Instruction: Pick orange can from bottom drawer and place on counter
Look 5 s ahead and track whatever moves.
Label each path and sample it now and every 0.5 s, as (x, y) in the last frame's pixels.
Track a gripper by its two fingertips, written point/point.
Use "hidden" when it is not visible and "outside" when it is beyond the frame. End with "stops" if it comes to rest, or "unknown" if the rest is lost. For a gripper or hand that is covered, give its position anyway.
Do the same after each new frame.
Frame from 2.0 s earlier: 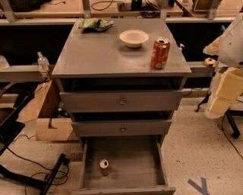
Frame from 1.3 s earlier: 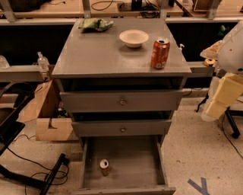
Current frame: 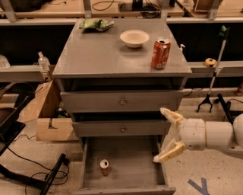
robot gripper: (161, 110)/(155, 160) (159, 110)/(153, 161) (152, 113)/(145, 161) (138, 118)/(133, 162) (131, 128)/(127, 168) (127, 138)/(123, 174) (125, 143)/(121, 177) (118, 147)/(115, 180) (114, 148)/(112, 180) (112, 149)/(111, 180) (110, 150)/(110, 179)

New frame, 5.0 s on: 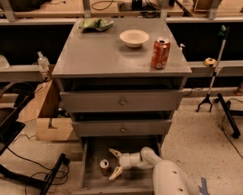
orange can: (104, 168) (104, 168) (104, 168) (104, 162) (102, 163) (102, 161) (105, 155) (105, 136) (101, 125) (99, 115) (103, 101)
robot gripper: (110, 150)/(110, 179) (106, 153)/(106, 179) (102, 158)/(102, 173) (102, 154)/(101, 166) (99, 154)/(98, 167) (99, 151)/(97, 165) (103, 144)/(101, 158) (100, 125)/(98, 138) (95, 113)/(92, 126) (92, 102)/(89, 115) (96, 88)/(92, 100)

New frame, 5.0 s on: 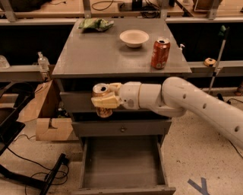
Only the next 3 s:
orange can: (103, 101) (107, 68) (103, 45) (93, 39) (90, 42) (90, 46) (89, 46)
robot gripper: (96, 88)/(92, 100) (99, 56)/(95, 65) (96, 34)/(91, 40) (87, 28)/(82, 34) (84, 31)/(80, 37) (83, 36)/(80, 41) (83, 36)/(79, 42)

